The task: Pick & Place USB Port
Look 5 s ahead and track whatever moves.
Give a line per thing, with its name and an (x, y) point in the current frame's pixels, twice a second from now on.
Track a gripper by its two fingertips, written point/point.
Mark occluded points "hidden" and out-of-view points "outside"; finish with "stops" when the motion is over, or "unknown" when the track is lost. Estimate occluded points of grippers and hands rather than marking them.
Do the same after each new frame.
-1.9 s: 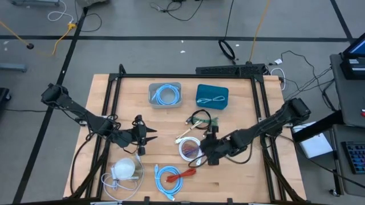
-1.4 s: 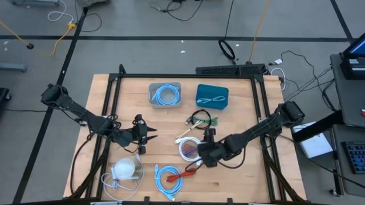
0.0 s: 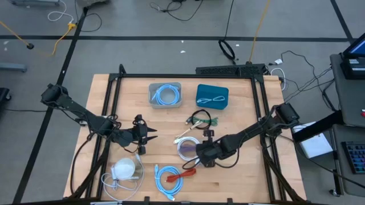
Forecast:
purple bundled cable: (194, 150) (201, 114) (208, 78) (212, 92) (214, 101) stops
robot's left gripper: (157, 131)/(158, 136) (157, 131)/(157, 136) (156, 131)/(157, 136) (156, 130)/(157, 135) (156, 129)/(157, 134) (156, 129)/(157, 134) (152, 156)/(151, 161) (158, 153)/(157, 158) (160, 139)/(159, 145) (150, 140)/(150, 145) (149, 143)/(148, 149)
robot's right gripper: (200, 148)/(200, 148) (195, 131)/(195, 131) (214, 82)/(215, 81) (220, 97)/(220, 97) (218, 99)/(219, 98) (210, 95)/(214, 90) (203, 140)/(204, 133) (199, 153)/(200, 146) (189, 162)/(189, 155) (184, 178)/(183, 171) (185, 177)/(184, 170)

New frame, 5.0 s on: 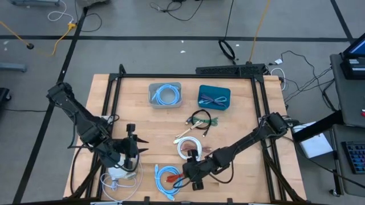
red bundled cable: (181, 175) (181, 175) (181, 175) (182, 168) (194, 161) (207, 165) (212, 169) (209, 174) stops
robot's left gripper: (149, 143)/(148, 149) (149, 142)/(149, 148) (149, 142)/(149, 148) (149, 142)/(149, 148) (149, 141)/(149, 147) (149, 141)/(149, 147) (149, 141)/(149, 147) (149, 142)/(149, 147) (157, 151)/(155, 157) (164, 166)/(162, 171) (169, 161)/(165, 172)
robot's right gripper: (185, 177)/(184, 170) (183, 179)/(182, 172) (184, 176)/(184, 174) (181, 172)/(181, 172) (196, 153)/(196, 152) (216, 170)/(216, 169) (216, 173)/(217, 172) (208, 178)/(210, 173) (201, 174)/(204, 164) (202, 167)/(205, 157) (202, 165)/(206, 156)

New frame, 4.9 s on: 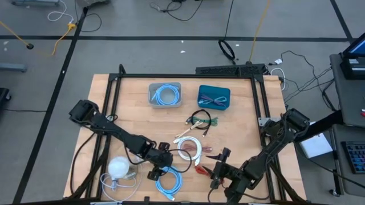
blue coiled cable: (168, 181) (168, 181) (168, 179) (172, 152) (168, 129) (165, 106) (164, 89) (166, 92) (165, 93) (165, 95) (165, 96)
robot's left gripper: (169, 161)/(165, 172) (168, 162)/(165, 171) (168, 164)/(167, 166) (169, 139)/(169, 140) (157, 93)/(157, 94) (152, 79)/(153, 79) (153, 82)/(154, 82) (157, 86)/(158, 86) (155, 87)/(156, 87) (157, 89)/(157, 89) (156, 88)/(160, 92)
robot's right gripper: (202, 165)/(206, 156) (202, 165)/(206, 156) (202, 165)/(206, 156) (202, 165)/(205, 156) (198, 165)/(201, 155) stops

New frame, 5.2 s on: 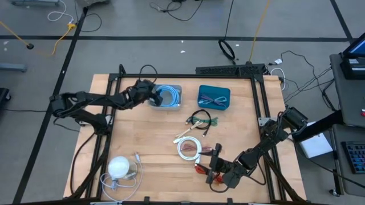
cream bundled cable: (189, 129) (189, 129) (189, 129) (189, 129) (190, 130) (189, 129) (187, 120) (203, 104) (216, 97) stops
robot's left gripper: (156, 85)/(162, 90) (165, 92)/(167, 101) (161, 129)/(155, 140) (154, 123)/(150, 134) stops
robot's right gripper: (195, 163)/(198, 154) (193, 153)/(197, 145) (192, 122)/(196, 115) (197, 129)/(198, 120) (194, 134)/(194, 126) (193, 130)/(194, 124) (187, 126)/(187, 125) (214, 99)/(214, 98) (220, 99)/(220, 99) (218, 100)/(218, 100) (214, 100)/(218, 96)

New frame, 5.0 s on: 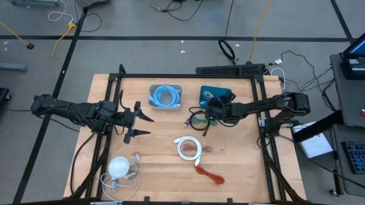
red bundled cable: (209, 175) (209, 175) (209, 175) (209, 175) (209, 175) (209, 175) (209, 175) (209, 175) (209, 175) (210, 173) (215, 139)
white coiled cable: (189, 149) (189, 149) (189, 149) (188, 149) (184, 151) stops
robot's right gripper: (214, 100)/(218, 96) (190, 114)/(195, 107) (194, 145)/(198, 138) (203, 146)/(208, 140) (198, 147)/(203, 141) (193, 149)/(197, 143) (195, 149)/(198, 142) (209, 170)/(212, 164) (207, 179)/(210, 172) (214, 170)/(214, 169) (216, 133)/(216, 132)

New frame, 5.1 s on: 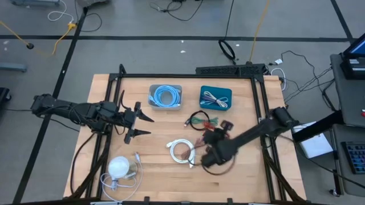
red bundled cable: (217, 130) (215, 119) (213, 108) (219, 94) (224, 99) (219, 99) (217, 99) stops
robot's right gripper: (215, 128)/(215, 128) (216, 105)/(216, 105) (212, 99)/(212, 99) (216, 92)/(216, 91) (223, 100)/(223, 99) (215, 98)/(216, 97) (214, 98)/(214, 97) (213, 97)/(214, 93) (209, 102)/(211, 97) (199, 119)/(202, 112) (194, 138)/(197, 132)

